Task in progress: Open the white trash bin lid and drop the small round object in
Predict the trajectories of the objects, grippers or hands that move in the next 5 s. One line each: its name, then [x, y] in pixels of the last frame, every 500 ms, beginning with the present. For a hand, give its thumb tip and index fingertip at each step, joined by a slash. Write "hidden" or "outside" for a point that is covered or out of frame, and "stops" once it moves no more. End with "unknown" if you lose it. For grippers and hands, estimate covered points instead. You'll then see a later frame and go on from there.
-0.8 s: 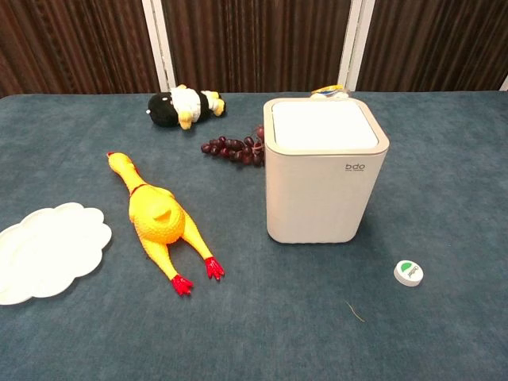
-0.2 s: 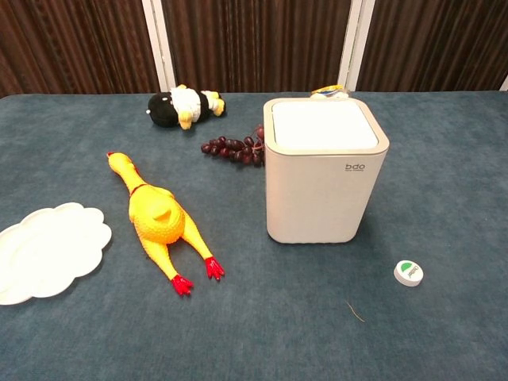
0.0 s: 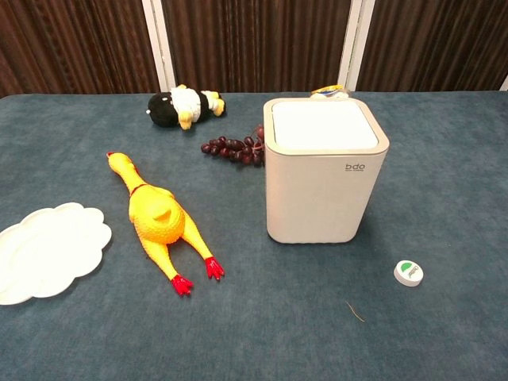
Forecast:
white trash bin lid: [324, 125] [324, 125] [324, 125] [324, 125] [324, 125] [324, 125] [324, 124] [320, 101] [317, 81] stops
right robot hand: outside outside [506, 99]/[489, 106] [453, 117]/[425, 129] [418, 123]/[390, 134] [394, 123]/[367, 135] [388, 122]/[371, 138] [451, 110]/[441, 113] [506, 163]/[480, 141] [477, 244]/[438, 212] [431, 278]/[399, 248]

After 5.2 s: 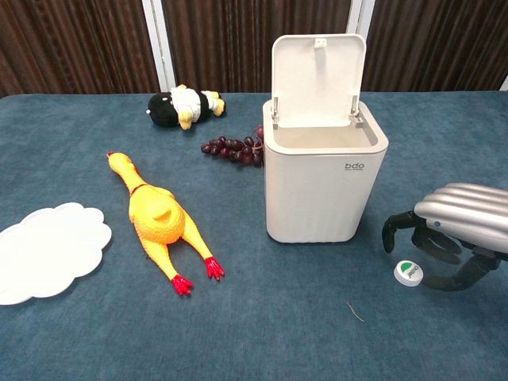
white and green bottle cap: [409, 273] [409, 273] [417, 268] [465, 141] [393, 86] [345, 89] hidden hidden hidden hidden hidden
right robot hand: [423, 281]/[389, 250] [419, 285]/[387, 257] [424, 281]/[405, 258] [470, 159]/[453, 126] [398, 102]/[383, 71] [356, 109]/[336, 74] [399, 117]/[364, 54] [466, 65]/[456, 0] outside outside outside

